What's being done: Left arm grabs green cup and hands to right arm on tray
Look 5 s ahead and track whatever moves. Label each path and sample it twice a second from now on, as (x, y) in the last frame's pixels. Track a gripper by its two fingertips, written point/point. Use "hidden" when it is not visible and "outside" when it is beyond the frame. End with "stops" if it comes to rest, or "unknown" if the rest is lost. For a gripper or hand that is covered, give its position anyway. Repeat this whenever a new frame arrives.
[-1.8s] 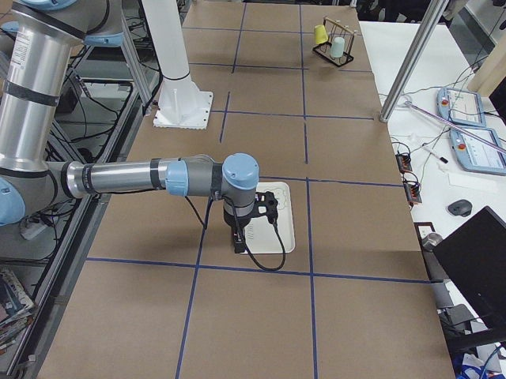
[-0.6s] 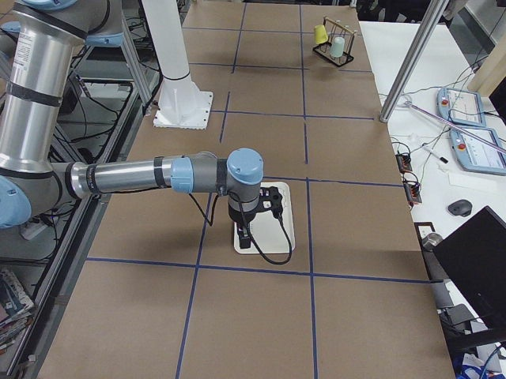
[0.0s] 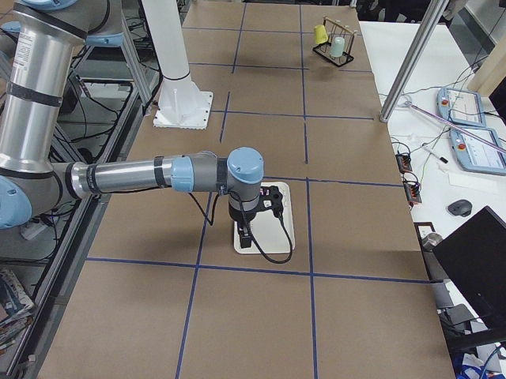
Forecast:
pale green cup: (338, 47) (338, 47) (338, 47) (338, 47) (338, 47) (338, 47) (339, 46) (333, 35) (326, 24) (315, 28) (301, 42)
robot's left gripper: outside (313, 3)/(311, 9) (327, 23)/(326, 31) (339, 32)/(339, 42) (339, 39)/(339, 49) (336, 43)/(336, 52) (337, 44)/(337, 51) (338, 29)/(338, 35) (327, 13)/(327, 19) (313, 26)/(314, 30) (299, 42)/(302, 43)
robot's right gripper: (239, 219)/(244, 244) (240, 219)/(244, 244) (244, 219)/(249, 244) (244, 219)/(250, 244) (244, 219)/(250, 244) (244, 219)/(250, 244) (244, 219)/(250, 244) (244, 219)/(250, 244) (245, 218)/(251, 243) (258, 200)/(263, 224) (264, 159)/(266, 181)

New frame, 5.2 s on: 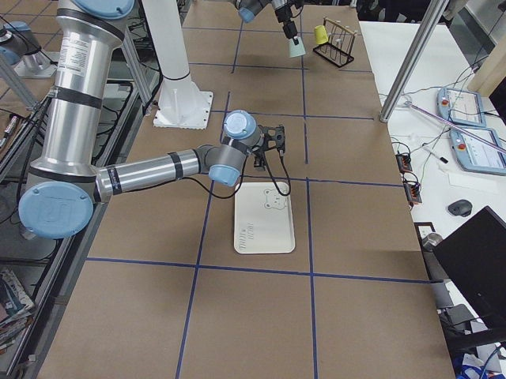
pale green cup: (296, 47) (280, 52) (265, 53) (253, 53) (251, 54) (248, 55) stops
robot's left gripper: (293, 48)/(296, 47) (276, 56)/(281, 50) (264, 53)/(268, 44) (251, 59)/(255, 49) (247, 62)/(251, 52) stops
robot's right gripper: (263, 143)/(264, 166) (255, 105)/(255, 128) (250, 83)/(250, 104) (246, 60)/(246, 79) (246, 51)/(246, 70) (248, 45)/(248, 64) (251, 42)/(250, 61) (252, 45)/(251, 59) (251, 49)/(250, 60) (249, 51)/(248, 61) (248, 54)/(248, 55)

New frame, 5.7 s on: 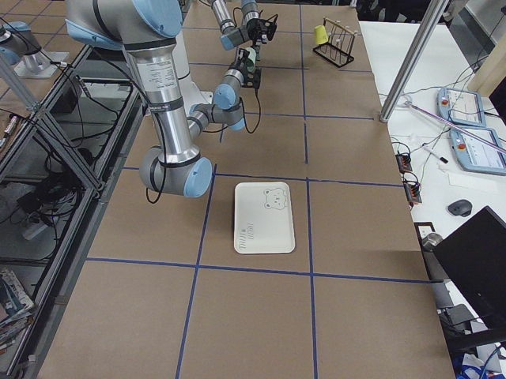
pale green cup: (248, 58) (256, 63) (263, 88) (269, 114) (275, 142) (274, 175) (272, 197) (270, 203) (269, 207) (269, 209) (268, 212)
robot's left gripper: (259, 63)/(264, 47) (280, 66)/(285, 54) (292, 62)/(298, 61) (284, 43)/(284, 52) (283, 22)/(279, 33) outside/(273, 4) outside stops
robot's right gripper: (248, 53)/(248, 54) (255, 58)/(255, 59) (276, 86)/(276, 87) (276, 113)/(276, 114) (272, 134)/(272, 135) (270, 169)/(271, 170) (272, 190)/(272, 191) (271, 193)/(272, 194) (265, 204)/(265, 205) (261, 195)/(263, 208) (259, 181)/(264, 199)

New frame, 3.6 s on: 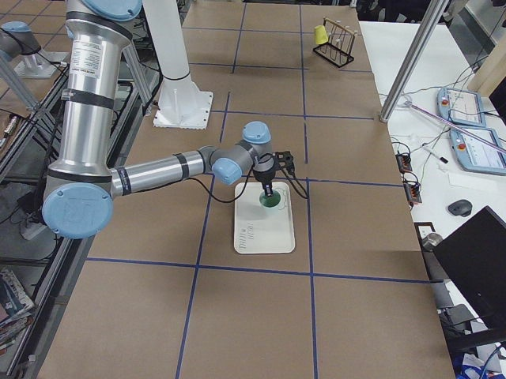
robot's right gripper: (269, 196)/(269, 197) (264, 205)/(264, 206) (259, 189)/(262, 206) (260, 183)/(266, 201) (248, 203)/(253, 227) (235, 222)/(237, 248) stops

